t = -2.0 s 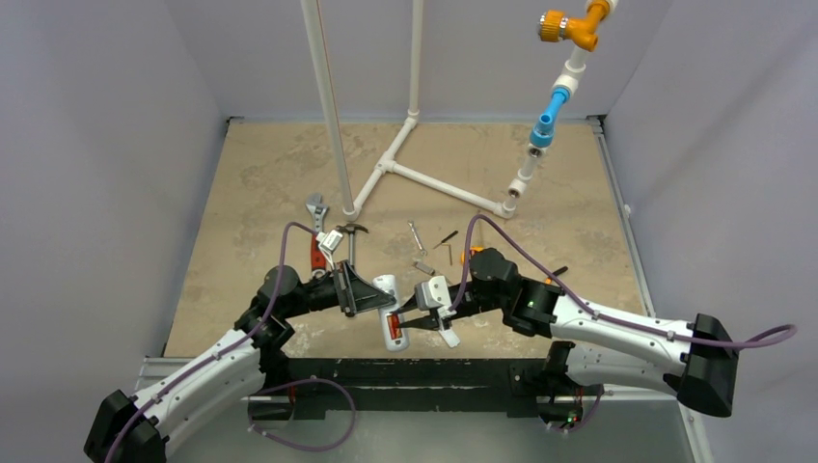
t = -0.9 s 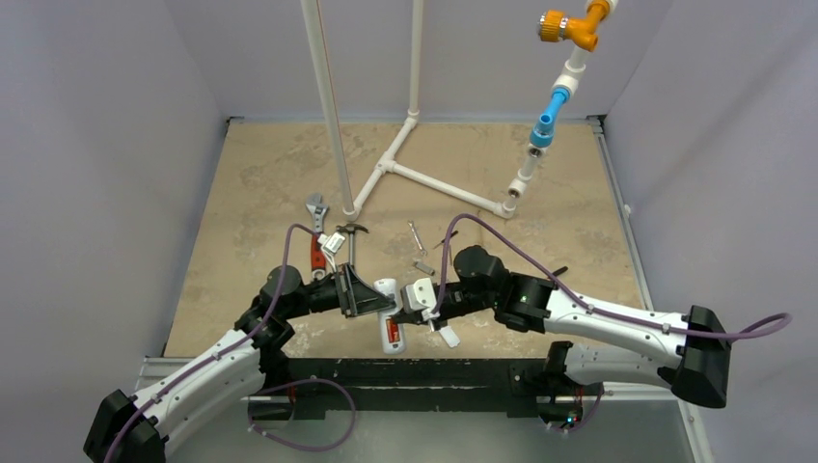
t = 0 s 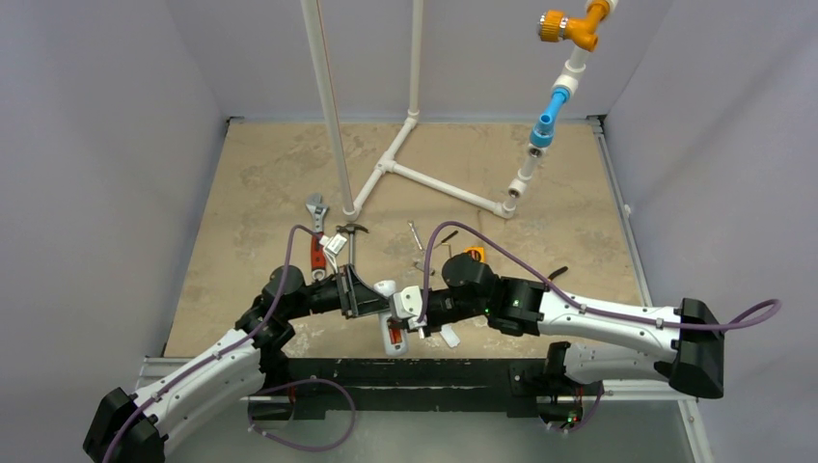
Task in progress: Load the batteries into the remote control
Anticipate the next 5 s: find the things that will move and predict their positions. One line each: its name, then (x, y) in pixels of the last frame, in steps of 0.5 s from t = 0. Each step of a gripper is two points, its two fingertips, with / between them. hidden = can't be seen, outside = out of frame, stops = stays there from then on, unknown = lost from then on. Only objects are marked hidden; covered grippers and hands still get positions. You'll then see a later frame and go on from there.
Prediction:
robot's right gripper: (388, 327)/(387, 322) (382, 332)/(379, 317) (396, 330)/(392, 312) (393, 331)/(390, 314) (394, 325)/(392, 317) (394, 322)/(393, 319) (394, 322)/(394, 320) (400, 335)/(399, 332) (412, 332)/(412, 312) (450, 315)/(466, 308) (453, 335)/(472, 331)

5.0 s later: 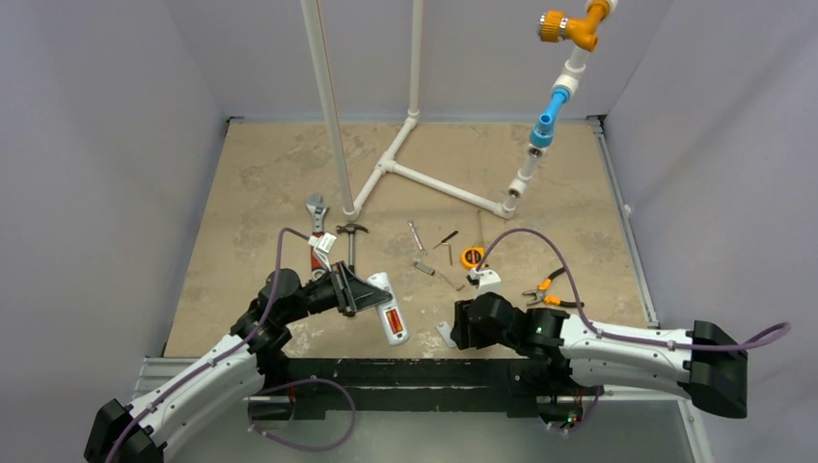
robot's right gripper: (451, 335)/(470, 330) (445, 333)/(460, 329) (436, 337)/(448, 332) (438, 337)/(447, 335) (437, 337)/(446, 334) (436, 340)/(445, 336) (436, 338)/(444, 334) (446, 327)/(454, 324) (439, 289)/(448, 288) (425, 274)/(433, 273) (420, 273)/(434, 271)

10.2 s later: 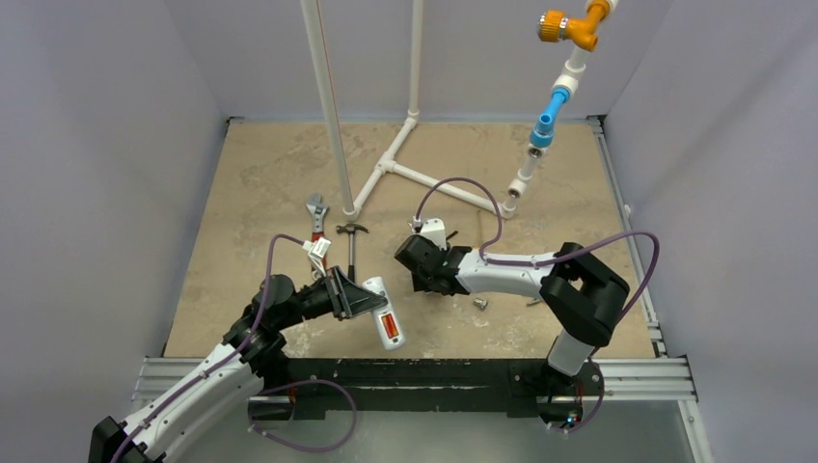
white remote control: (385, 313) (385, 313) (385, 313) (385, 313) (385, 313) (385, 313) (385, 313) (385, 313) (385, 313) (370, 313) (354, 313)
red battery: (390, 326) (390, 326) (390, 326) (390, 326) (390, 326) (390, 326) (390, 326) (390, 326) (390, 326) (376, 326) (361, 325)
robot's left gripper: (384, 299)/(386, 298) (384, 299)/(386, 298) (384, 299)/(386, 299) (384, 299)/(386, 299) (384, 299)/(386, 298) (384, 299)/(386, 298) (384, 299)/(386, 298) (384, 299)/(386, 298) (384, 299)/(386, 299) (377, 295)/(380, 296) (356, 302)/(361, 303)

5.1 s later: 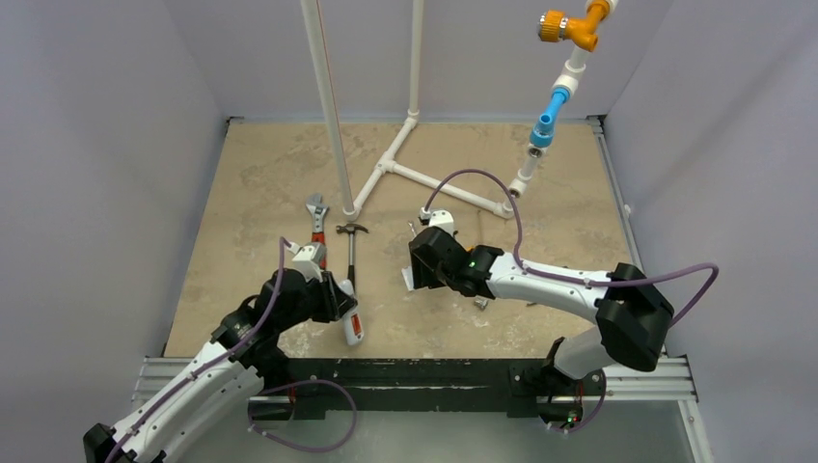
robot's right gripper: (416, 275)/(434, 271) (412, 270)/(431, 267) (410, 269)/(430, 265) (416, 280)/(436, 277) (403, 285)/(422, 280) (402, 282)/(420, 277) (406, 282)/(416, 279) (405, 305)/(410, 300) (406, 309)/(410, 306) (401, 302)/(403, 301) (417, 292)/(419, 291)

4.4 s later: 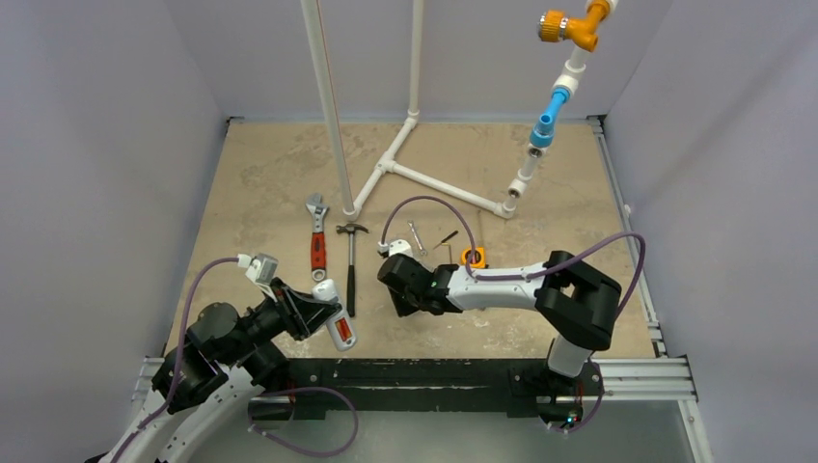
robot's right gripper: (398, 304)/(400, 303) (417, 294)/(418, 293) (424, 279)/(425, 278) (405, 269)/(406, 268) (392, 278)/(393, 277) (404, 295)/(406, 294) (432, 313)/(433, 312) (426, 302)/(452, 299) (417, 294)/(438, 296) (424, 297)/(439, 298) (432, 299)/(441, 299)

